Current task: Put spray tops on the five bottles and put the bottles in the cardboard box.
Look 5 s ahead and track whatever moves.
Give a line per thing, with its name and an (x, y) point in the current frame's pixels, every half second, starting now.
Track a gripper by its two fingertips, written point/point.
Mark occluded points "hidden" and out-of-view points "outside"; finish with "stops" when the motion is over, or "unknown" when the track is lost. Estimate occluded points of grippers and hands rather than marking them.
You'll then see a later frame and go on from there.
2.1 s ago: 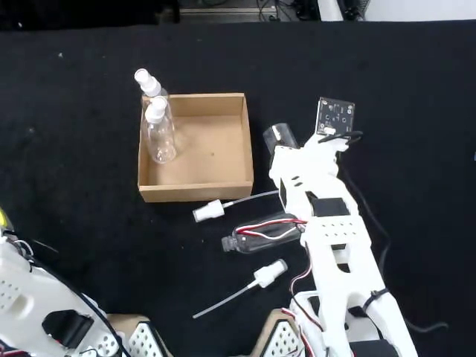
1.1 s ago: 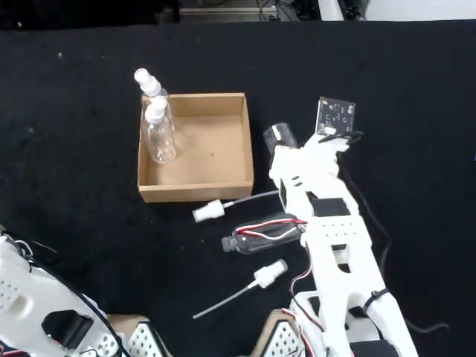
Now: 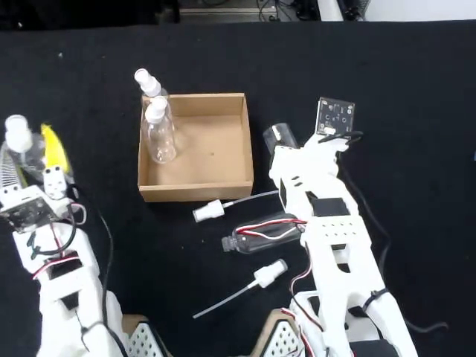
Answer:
clear bottle with white spray top: (26, 150) (88, 143) (132, 143) (141, 146) (147, 150) (151, 156) (155, 162) stops
left gripper: (5, 140)/(43, 124) (68, 129)/(109, 123) (117, 125)/(156, 127) (126, 131)/(164, 132) (133, 136)/(171, 137) (138, 138)/(178, 141) (142, 141)/(185, 146) (138, 135)/(185, 142) (128, 124)/(180, 131) (95, 135)/(141, 139) (29, 180)/(54, 174)

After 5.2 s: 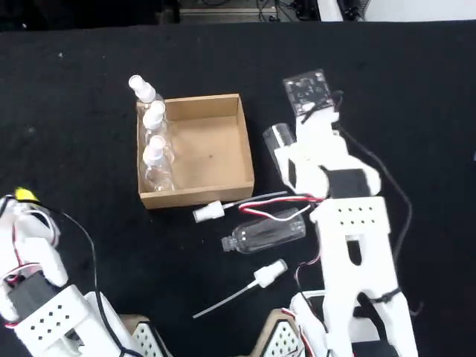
clear plastic bottle: (265, 233) (263, 235) (261, 236) (259, 238) (355, 205) (380, 203) (388, 209) (387, 208) (409, 197) (442, 195) (470, 201)
left gripper: (2, 198)/(19, 188) (21, 201)/(37, 193) (39, 205)/(55, 198) (58, 208)/(73, 202) (58, 208)/(73, 202) (58, 208)/(73, 202) (58, 208)/(73, 202) (59, 210)/(74, 204) (49, 194)/(72, 188) (105, 197)/(128, 201) (222, 238)/(228, 259)
right gripper: (297, 170)/(311, 167) (284, 197)/(297, 186) (270, 224)/(282, 206) (257, 251)/(268, 226) (344, 210)/(368, 199) (367, 207)/(394, 199) (374, 213)/(402, 206) (373, 213)/(401, 204) (394, 202)/(423, 191) (428, 202)/(455, 188) (462, 216)/(475, 201)

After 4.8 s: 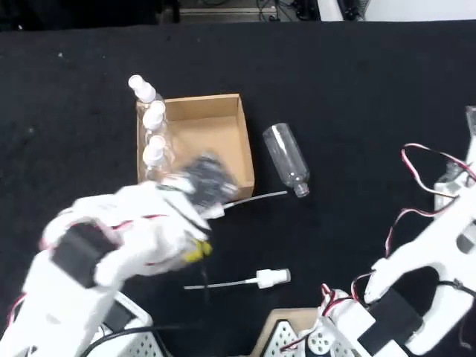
clear plastic bottle: (466, 201) (475, 202) hidden hidden hidden hidden hidden (276, 162) (260, 174) stops
white spray top with tube: (245, 281) (245, 281) hidden hidden hidden hidden hidden (198, 87) (223, 89) (234, 91) (236, 92)
left gripper: (204, 229)/(210, 249) (249, 251)/(254, 273) (264, 266)/(272, 285) (268, 271)/(271, 288) (267, 229)/(274, 246) (245, 176)/(259, 189) (191, 104)/(220, 112) (175, 62)/(212, 68) (201, 63)/(237, 71) (212, 64)/(248, 72) (215, 64)/(249, 73)
right gripper: (454, 210)/(475, 195) (474, 225)/(475, 209) outside outside outside outside outside (251, 154)/(293, 145) (231, 165)/(273, 154) stops

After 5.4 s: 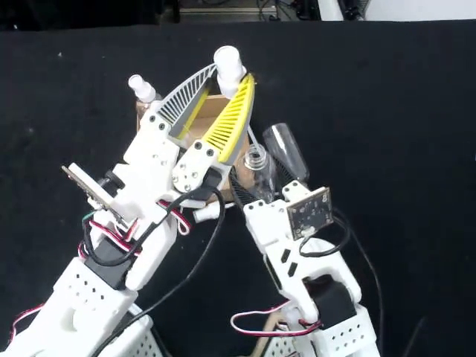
clear plastic bottle: (260, 176) (260, 176) (260, 176) (260, 176) (260, 176) (260, 176) (260, 176) (258, 176) (275, 160) (241, 137) (212, 118)
white spray top with tube: (238, 93) (237, 92) (232, 90) (222, 89) (235, 95) (244, 98) (256, 112) (255, 159) (278, 147) (242, 122) (211, 103)
left gripper: (216, 64)/(251, 74) (215, 62)/(249, 72) (211, 61)/(245, 70) (200, 61)/(236, 70) (215, 67)/(251, 77) (225, 70)/(260, 81) (243, 85)/(272, 96) (177, 100)/(220, 115) (11, 137)/(44, 121) (33, 152)/(56, 138) (50, 163)/(66, 151)
right gripper: (231, 167)/(273, 156) (231, 167)/(273, 156) (231, 167)/(273, 156) (231, 167)/(273, 156) (231, 167)/(273, 156) (231, 167)/(273, 156) (231, 167)/(273, 156) (231, 167)/(271, 156) (248, 143)/(296, 139) (216, 120)/(258, 116) (189, 104)/(227, 98)

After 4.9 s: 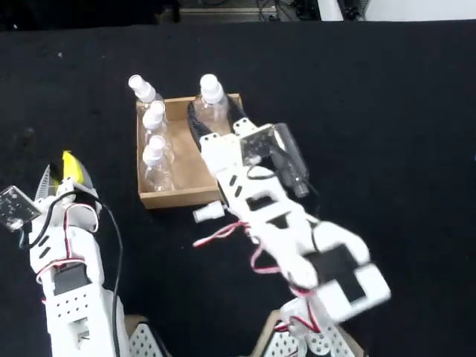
clear plastic bottle: (213, 118) (205, 119) (203, 120) (204, 119) (206, 119) (208, 120) (209, 123) (211, 126) stops
white spray top with tube: (213, 103) (203, 104) (201, 105) (202, 105) (205, 104) (206, 105) (208, 108) (210, 110) stops
right gripper: (190, 103)/(228, 97) (185, 109)/(219, 103) (184, 112)/(218, 105) (186, 113)/(220, 106) (188, 113)/(222, 105) (189, 112)/(223, 104) (190, 112)/(224, 102) (191, 112)/(225, 100) (191, 107)/(226, 94) (189, 84)/(230, 70) (202, 90)/(233, 80)

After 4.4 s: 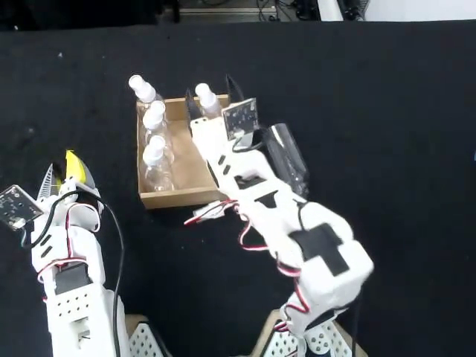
clear plastic bottle: (212, 128) (212, 128) (212, 128) (212, 126) (211, 123) (211, 120) stops
white spray top with tube: (211, 112) (211, 112) (211, 112) (211, 110) (211, 108) (209, 105) stops
clear plastic bottle: (287, 159) (287, 159) (287, 159) (287, 159) (287, 159) (287, 159) hidden hidden hidden (287, 159) (318, 164)
right gripper: (188, 88)/(228, 74) (193, 70)/(239, 54) (217, 135)/(231, 130) (219, 148)/(231, 144) (215, 144)/(226, 141) (212, 140)/(223, 137) (223, 146)/(236, 142) (238, 154)/(253, 149) (255, 160)/(275, 152) (273, 163)/(302, 152) (304, 165)/(332, 160)

